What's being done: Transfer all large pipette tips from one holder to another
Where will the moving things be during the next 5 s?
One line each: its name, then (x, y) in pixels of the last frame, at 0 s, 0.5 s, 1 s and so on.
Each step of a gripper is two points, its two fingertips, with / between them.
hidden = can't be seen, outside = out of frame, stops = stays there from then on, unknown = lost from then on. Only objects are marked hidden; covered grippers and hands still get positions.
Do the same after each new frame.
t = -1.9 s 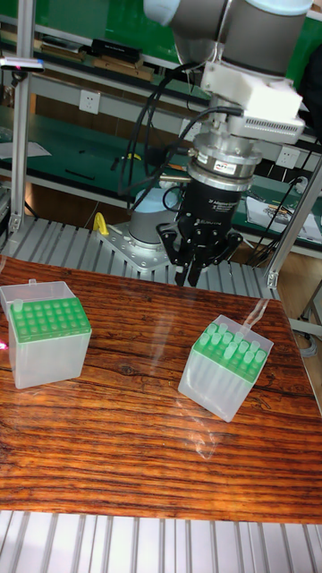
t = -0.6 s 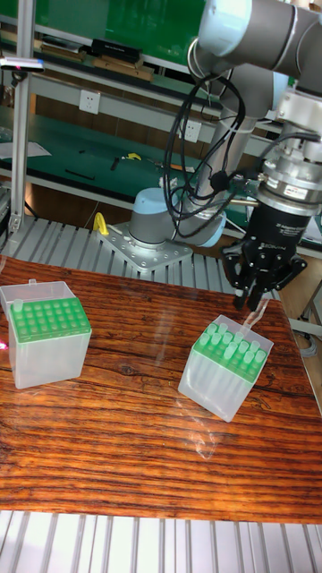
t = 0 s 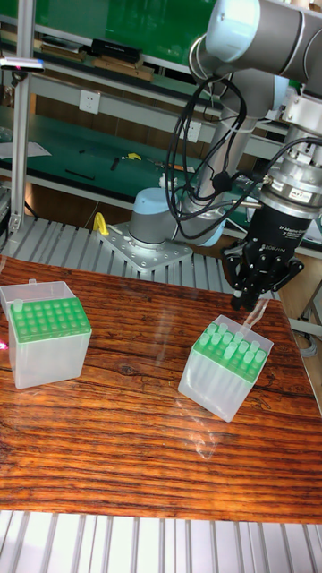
black two-finger gripper: (235, 308)/(248, 309) (236, 308)/(249, 309) (238, 309)/(250, 310) (263, 317)/(274, 317) (278, 334)/(290, 333) (282, 348)/(295, 347) (273, 356)/(285, 355) (271, 357)/(284, 356) (272, 356)/(285, 355) (272, 355)/(285, 354) (268, 356)/(281, 354)

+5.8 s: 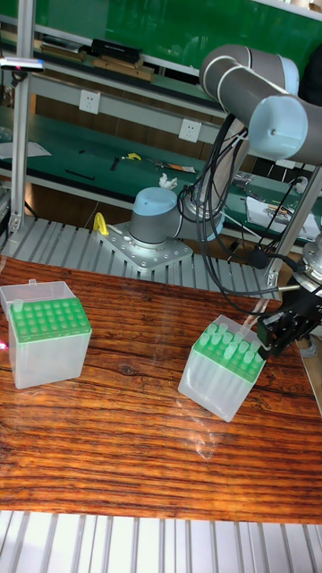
black two-finger gripper: (262, 356)/(275, 354) (263, 362)/(275, 360) (263, 364)/(275, 362) (261, 364)/(273, 362) (260, 364)/(272, 362) (258, 362)/(270, 359) (257, 360)/(268, 358) (257, 360)/(267, 358) (259, 360)/(268, 358) stops

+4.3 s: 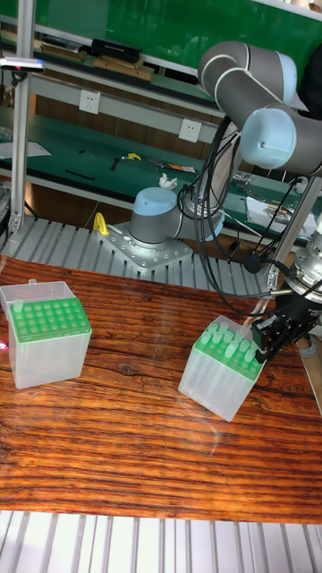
large clear pipette tip: (250, 376) (251, 376) (252, 376) (253, 374) (256, 369) (258, 364) (261, 359) (264, 355) (266, 350) (268, 346) (270, 342)
black two-finger gripper: (260, 361)/(269, 358) (261, 360)/(269, 358) (262, 359)/(270, 358) (263, 357)/(271, 355) (266, 351)/(273, 350) (269, 346)/(277, 345) (273, 341)/(281, 340) (277, 336)/(285, 335) (279, 332)/(287, 331) (282, 327)/(290, 326) (284, 323)/(293, 322)

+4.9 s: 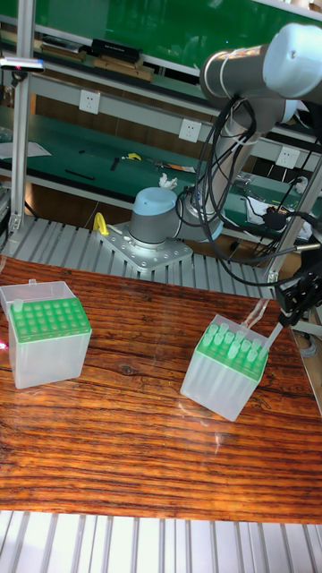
large clear pipette tip: (269, 343) (273, 337) (276, 331) (280, 325) (283, 319) (279, 321) (273, 326) (250, 335) (238, 332) (213, 328) (167, 325)
black two-finger gripper: (283, 324)/(292, 323) (287, 317)/(296, 316) (290, 310)/(300, 309) (293, 302)/(303, 301) (296, 295)/(306, 294) (291, 296)/(301, 296) (285, 300)/(294, 301) (263, 308)/(272, 308) (251, 304)/(260, 304) (225, 300)/(234, 301) (177, 297)/(187, 297)

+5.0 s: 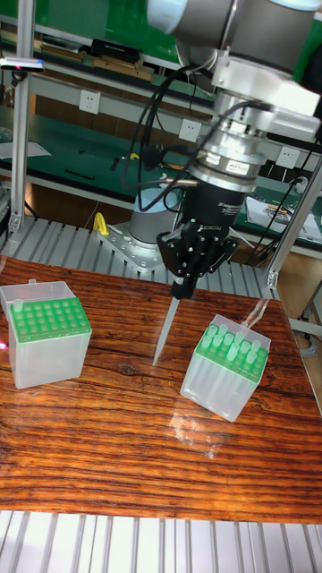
large clear pipette tip: (167, 325) (155, 325) (143, 326) (113, 317) (71, 301) (58, 288) (44, 274) (46, 270) (45, 266) (42, 266) (42, 268)
black two-finger gripper: (177, 297)/(187, 297) (164, 296)/(175, 297) (152, 296)/(163, 297) (119, 287)/(130, 288) (72, 273)/(84, 273) (58, 260)/(70, 260) (44, 246)/(56, 246) (46, 243)/(58, 243) (45, 239)/(56, 240) (41, 239)/(53, 240) (42, 241)/(53, 241)

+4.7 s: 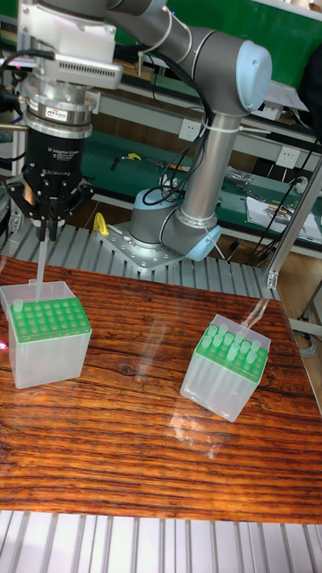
large clear pipette tip: (41, 266) (42, 269) (43, 271) (42, 273) (41, 275) (40, 288) (40, 308) (39, 328) stops
black two-finger gripper: (41, 240)/(53, 240) (42, 242)/(53, 242) (42, 244)/(54, 244) (42, 245)/(53, 245) (41, 247)/(52, 247) (40, 250)/(53, 250) (40, 254)/(54, 253) (39, 257)/(56, 256) (66, 268)/(82, 267) (101, 281)/(115, 281) (135, 294)/(147, 294)

